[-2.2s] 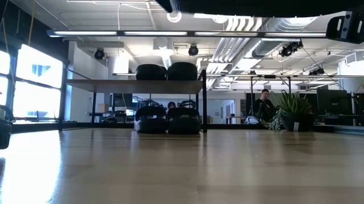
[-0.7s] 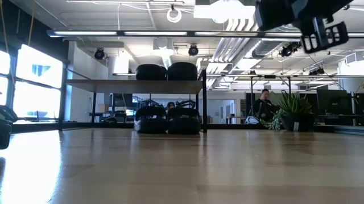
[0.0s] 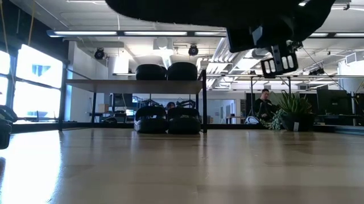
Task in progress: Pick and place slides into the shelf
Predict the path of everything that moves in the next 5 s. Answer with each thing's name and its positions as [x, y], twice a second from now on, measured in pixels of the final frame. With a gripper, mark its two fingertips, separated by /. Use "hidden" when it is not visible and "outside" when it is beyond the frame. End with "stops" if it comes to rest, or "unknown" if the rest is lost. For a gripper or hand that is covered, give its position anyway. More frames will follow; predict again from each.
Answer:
black slide sandal: [205, 5] [197, 4] [189, 5] [174, 19] [119, 55] [68, 80] [50, 97] [50, 109] [61, 114] [82, 116] [82, 116]
robot's left gripper: outside outside outside outside [66, 16]/[60, 18] [21, 34]/[15, 35] outside [20, 86]/[18, 90] [44, 104]/[43, 108] [65, 106]/[64, 110] [63, 109]/[62, 114]
robot's right gripper: [267, 5]/[267, 7] outside [254, 1]/[254, 4] [238, 9]/[241, 27] [243, 30]/[245, 45] [266, 16]/[267, 32] [279, 10]/[277, 28] [286, 9]/[282, 27] stops

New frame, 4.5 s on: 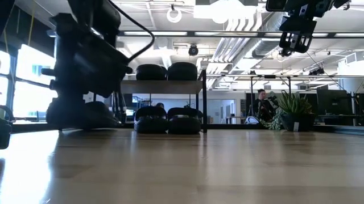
robot's left gripper: [65, 106]/[64, 110] [63, 109]/[62, 114] [68, 105]/[67, 112] [61, 103]/[57, 116] [54, 83]/[55, 87] outside outside outside outside outside outside
robot's right gripper: [285, 11]/[281, 29] [285, 11]/[281, 29] [285, 11]/[281, 29] [288, 9]/[283, 27] outside/[291, 14] outside outside/[275, 14] outside/[273, 12] outside/[272, 11] outside/[272, 11] outside/[270, 13]

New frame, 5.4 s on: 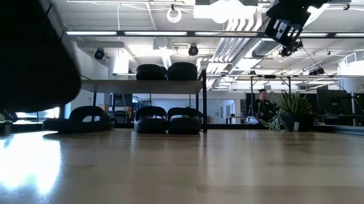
black slide sandal: [26, 60] [77, 42] [81, 79] [85, 115] [88, 122] [91, 122] stops
robot's left gripper: [13, 14]/[13, 14] [108, 38]/[108, 38] [105, 84]/[105, 84] [103, 103]/[103, 103] [108, 105]/[108, 105] [110, 107]/[110, 107] [109, 103]/[106, 109] [95, 99]/[91, 105] [108, 44]/[105, 39] outside outside
robot's right gripper: outside/[270, 13] outside/[269, 14] [268, 1]/[261, 20] [265, 1]/[260, 21] [265, 1]/[260, 21] [265, 1]/[261, 21] [265, 1]/[261, 21] [265, 1]/[261, 21] outside/[267, 17] outside/[280, 9] outside/[272, 18]

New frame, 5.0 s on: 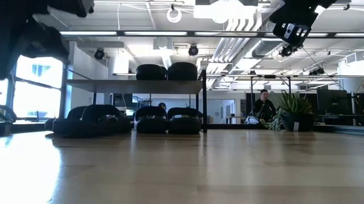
black slide sandal: [92, 122] [92, 122] [92, 122] [95, 122] [99, 122] [105, 121] [109, 121] [112, 121] stops
robot's left gripper: outside [1, 117]/[0, 117] [47, 132]/[47, 132] [77, 133]/[77, 133] [91, 131]/[91, 131] [98, 130]/[98, 130] [110, 128]/[110, 128] [118, 125]/[118, 125] [116, 127]/[116, 127] [80, 111]/[80, 111] [48, 126]/[48, 126]
robot's right gripper: outside/[272, 18] [273, 14]/[272, 15] [266, 20]/[266, 20] [268, 22]/[268, 22] [268, 22]/[268, 22] [267, 22]/[267, 22] [266, 23]/[266, 23] [264, 24]/[264, 24] [266, 28]/[266, 28] stops

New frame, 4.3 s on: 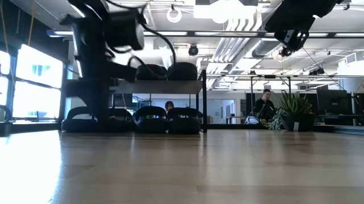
robot's left gripper: [106, 118]/[106, 118] [57, 115]/[57, 115] [49, 129]/[49, 129] [57, 127]/[57, 127] [61, 127]/[61, 127] [69, 125]/[69, 125] [70, 124]/[70, 124] [71, 120]/[71, 120] [90, 78]/[90, 78] [87, 10]/[87, 10] outside
robot's right gripper: [267, 29]/[267, 29] [268, 27]/[268, 27] [268, 27]/[268, 27] [265, 28]/[265, 28] [266, 28]/[266, 28] [266, 28]/[266, 28] [265, 29]/[265, 29] [264, 30]/[264, 30] [230, 41]/[230, 41] [184, 88]/[184, 88] [184, 121]/[184, 121]

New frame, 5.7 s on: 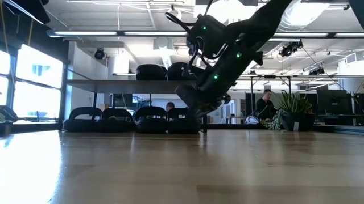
robot's left gripper: [43, 7]/[43, 7] [47, 6]/[47, 6] [51, 2]/[51, 2] outside outside outside outside outside outside outside outside
robot's right gripper: [187, 121]/[187, 121] [186, 122]/[186, 122] [190, 101]/[190, 101] [235, 4]/[235, 4] [328, 4]/[328, 4] outside outside outside outside outside outside

